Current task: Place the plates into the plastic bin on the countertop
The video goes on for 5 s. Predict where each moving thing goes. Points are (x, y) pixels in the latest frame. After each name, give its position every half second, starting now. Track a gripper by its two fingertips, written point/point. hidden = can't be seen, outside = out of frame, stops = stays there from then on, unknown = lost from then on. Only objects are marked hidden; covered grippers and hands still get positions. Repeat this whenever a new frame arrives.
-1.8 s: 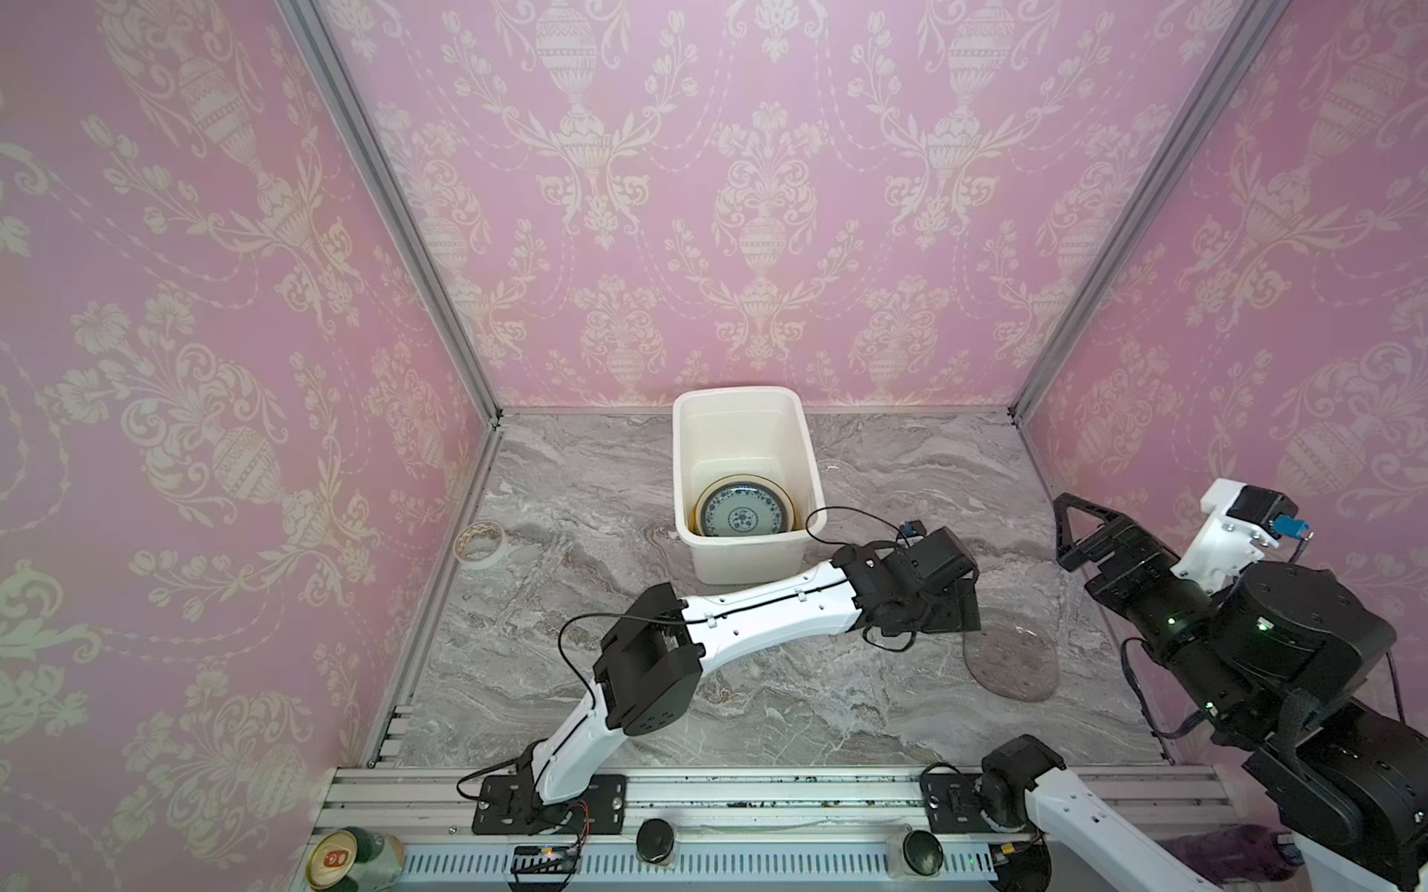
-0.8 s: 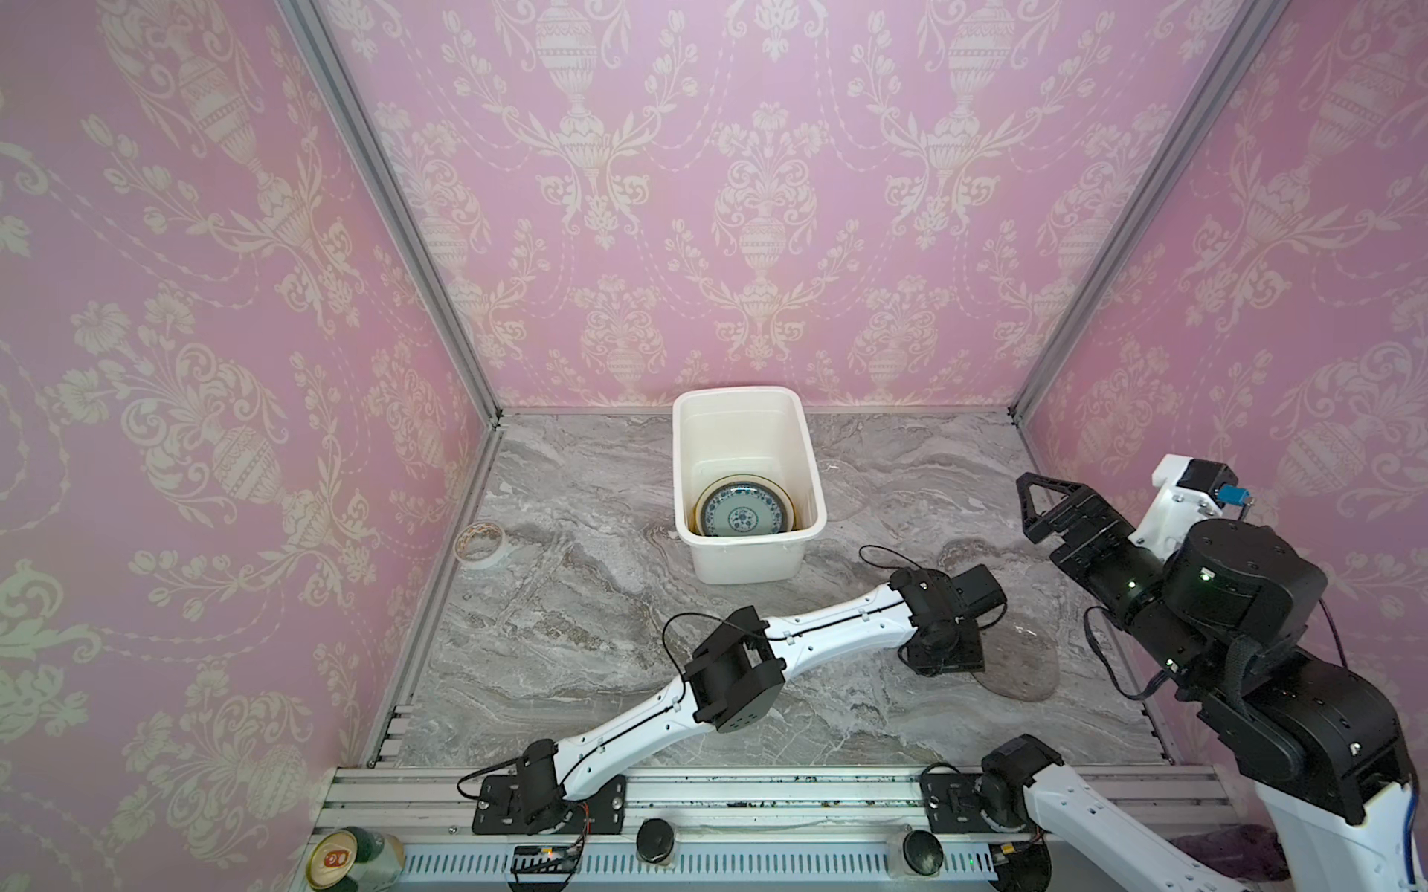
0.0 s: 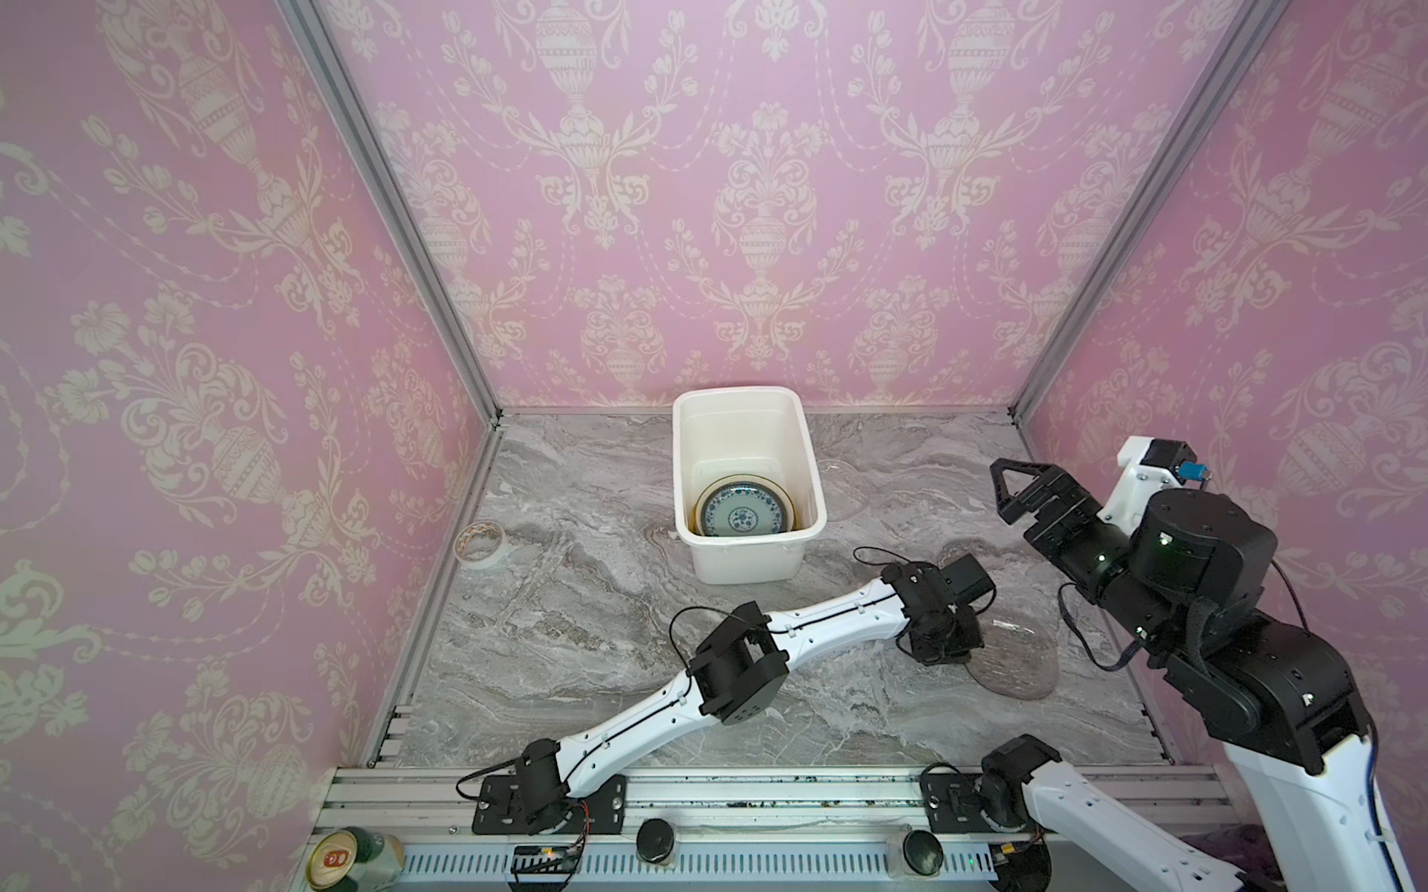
smoky glass plate: (1011, 658) (1005, 644) (1018, 592) (959, 534) (855, 500) (829, 496) (832, 508) (827, 498) (817, 479) (771, 465) (747, 480)
robot's left gripper: (962, 656)/(966, 655) (954, 644)/(956, 644) (968, 587)/(971, 587) (911, 530)/(913, 530) (801, 509)/(803, 509) (784, 517)/(786, 517) (785, 528)/(787, 527) (778, 530)/(793, 524) (681, 491)/(735, 481) (625, 469)/(690, 464) (640, 468)/(702, 460)
robot's right gripper: (993, 462)/(1039, 503) (992, 467)/(1040, 507) (1000, 428)/(1039, 465) (998, 395)/(1020, 419) (943, 447)/(969, 457) (880, 517)/(907, 524) (875, 501)/(885, 504) (877, 501)/(878, 501) (863, 472)/(864, 472) (800, 440)/(800, 440) (780, 473)/(781, 473)

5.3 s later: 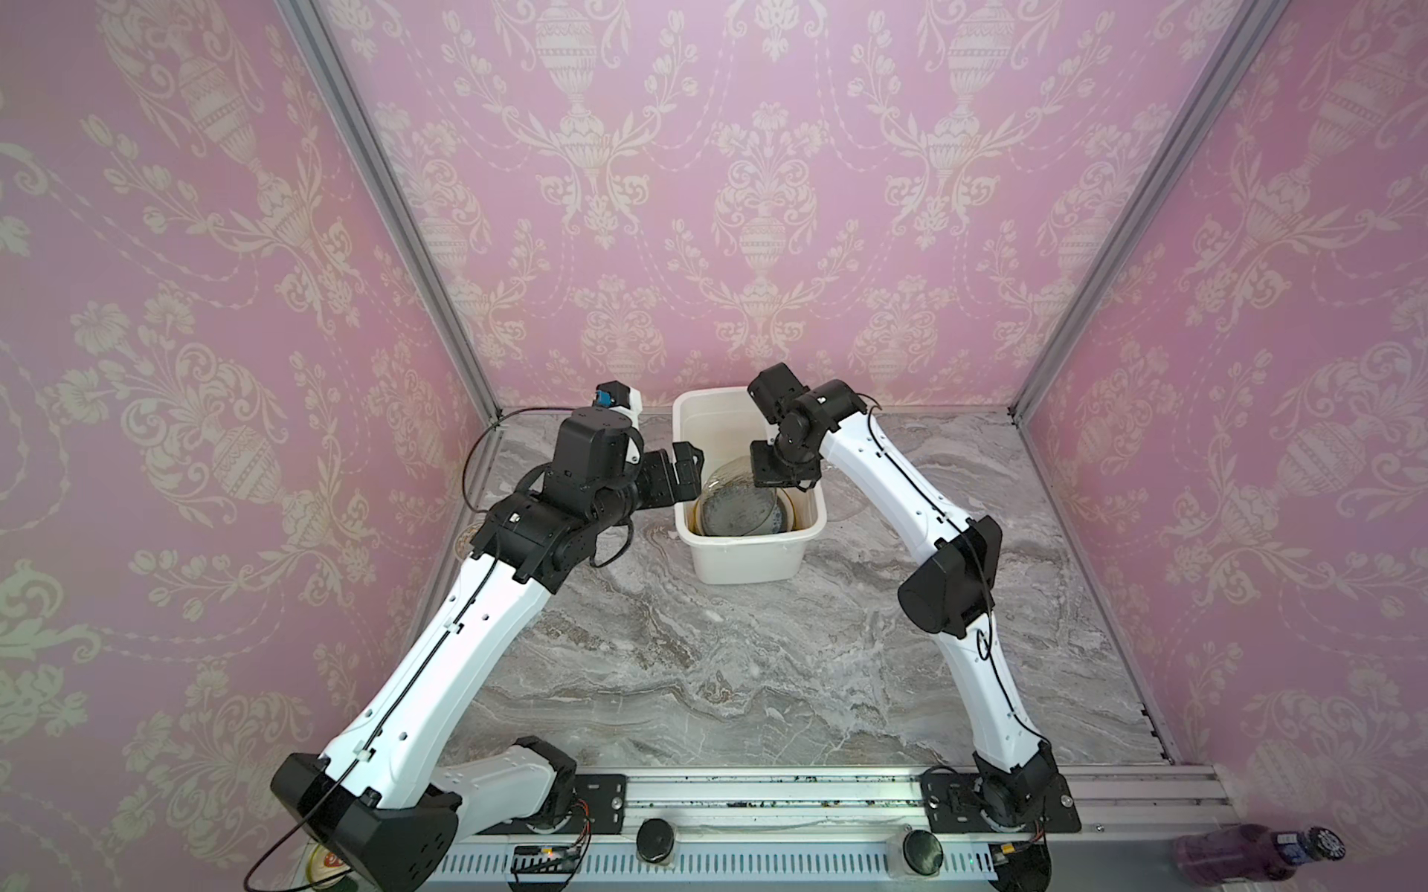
robot's left gripper: (640, 466)/(701, 457) (635, 464)/(695, 453) (632, 464)/(692, 452) (630, 460)/(690, 446) (631, 456)/(692, 442) (671, 413)/(731, 409) (846, 448)/(895, 502) (897, 478)/(930, 546) (891, 478)/(924, 546) (888, 475)/(921, 542) (881, 460)/(917, 526)
robot's right gripper: (771, 482)/(771, 482) (772, 484)/(773, 484) (770, 487)/(777, 486) (761, 478)/(781, 477) (766, 408)/(811, 399) (864, 396)/(924, 401) (900, 493)/(927, 526) (863, 496)/(875, 527) (848, 494)/(853, 516) (847, 507)/(849, 513) (854, 519)/(854, 520)

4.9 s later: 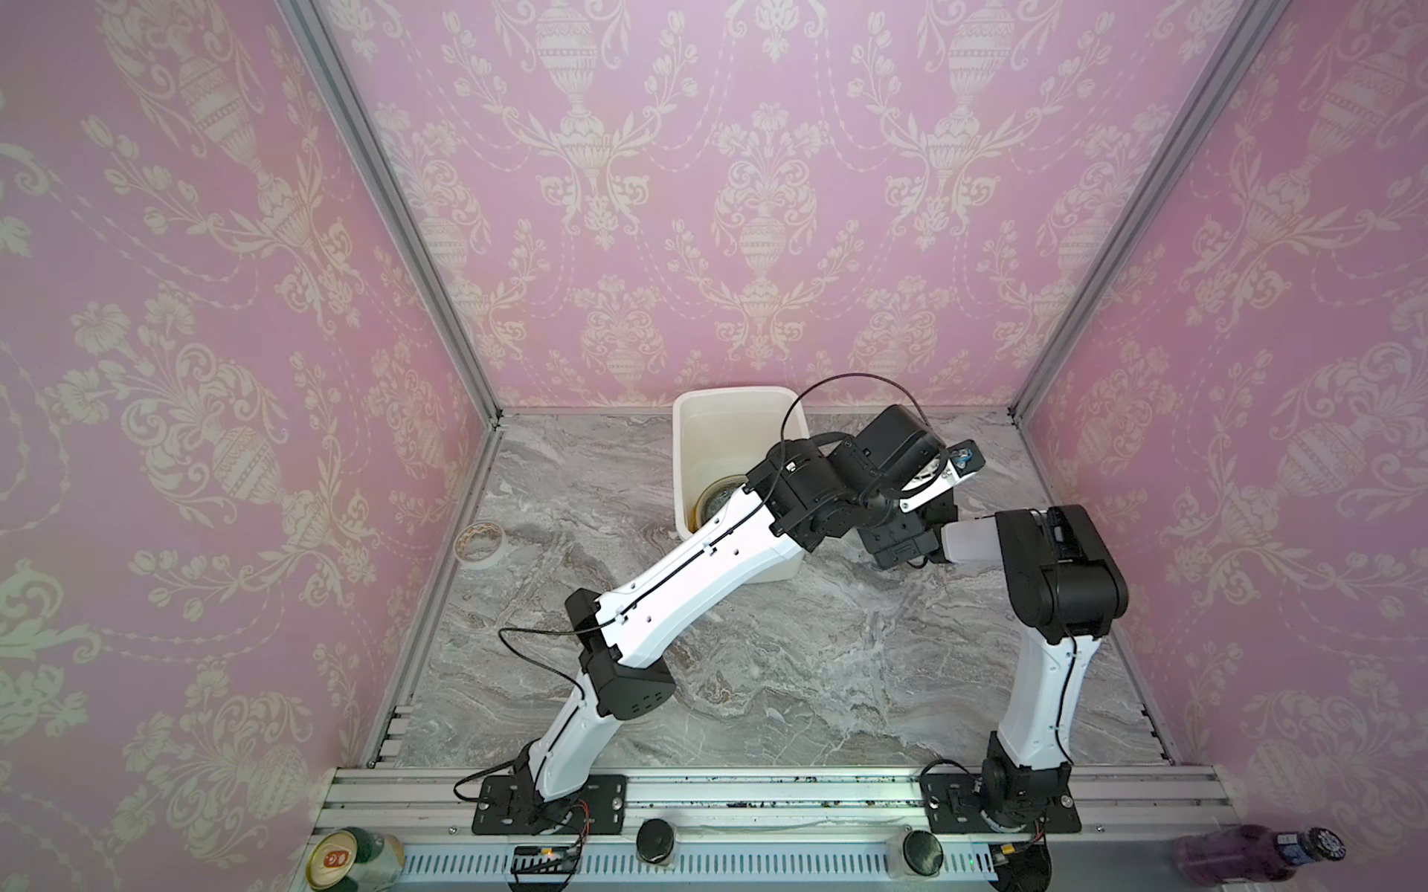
clear glass plate: (870, 560) (880, 532) (890, 508) (889, 477) (822, 458) (764, 482) (748, 499) stops
robot's left gripper: (883, 467)/(916, 534) (868, 433)/(918, 496) (816, 412)/(874, 469) (724, 423)/(791, 450) (638, 454)/(700, 448) (625, 471)/(685, 465) (621, 477)/(682, 479) stops
robot's right gripper: (850, 514)/(850, 515) (894, 519)/(894, 519) (926, 514)/(926, 514) (935, 499)/(935, 500) (868, 461)/(868, 461) (800, 468)/(800, 468) (794, 486)/(795, 486) (783, 494)/(784, 494) (782, 496)/(785, 496) (779, 491)/(787, 489) (751, 474)/(788, 468)

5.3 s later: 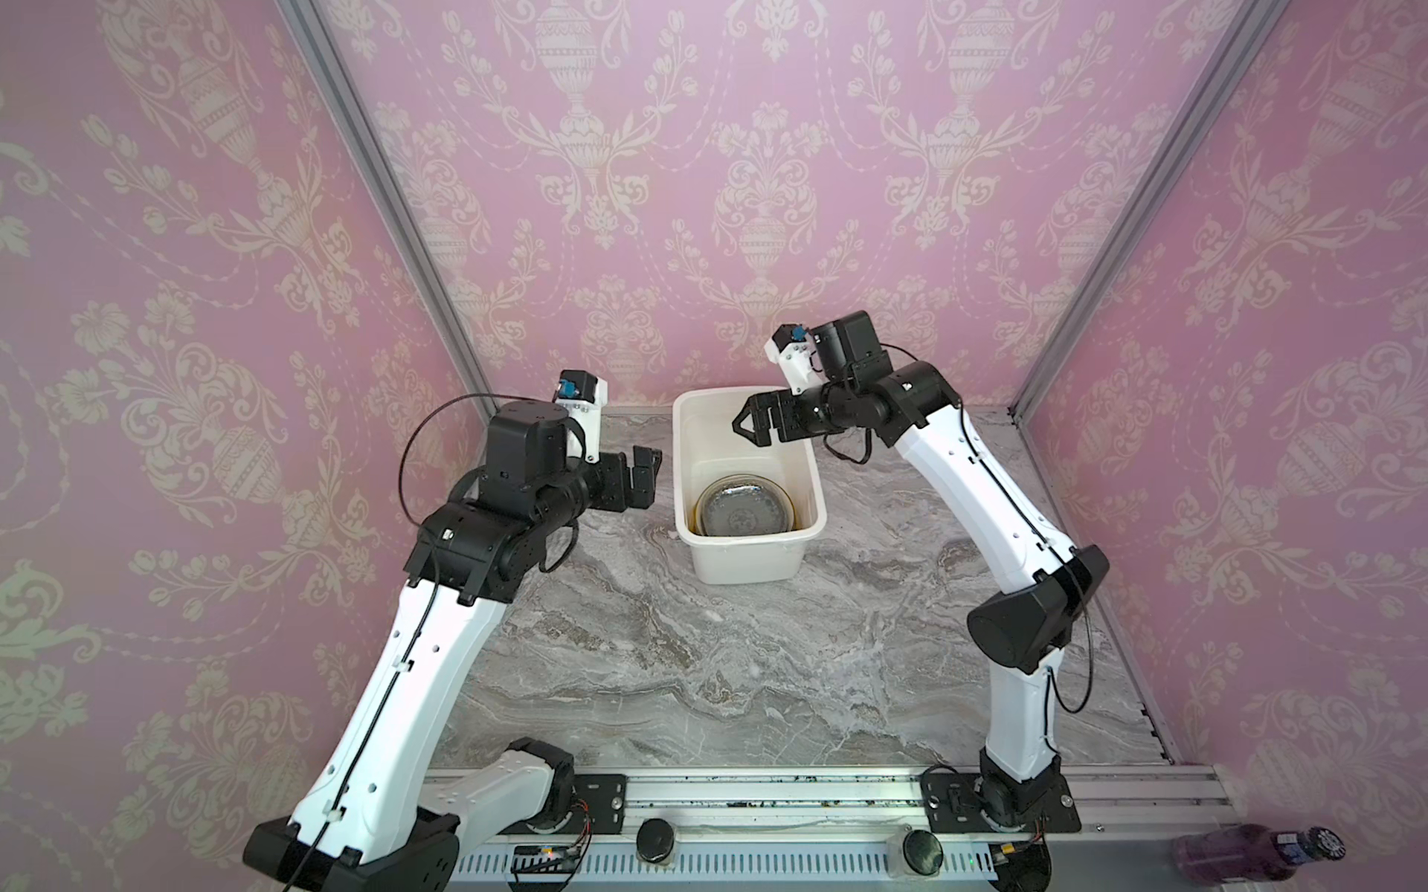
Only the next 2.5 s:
robot's left gripper: (592, 450)/(659, 456) (551, 433)/(624, 433) (477, 505)/(545, 480) (500, 560)/(558, 539) (529, 535)/(584, 523) (546, 537)/(600, 532)
robot's right gripper: (736, 425)/(784, 416) (842, 391)/(893, 394) (1020, 457)/(1079, 490) (951, 543)/(1008, 559) (922, 527)/(976, 533) (917, 529)/(971, 535)

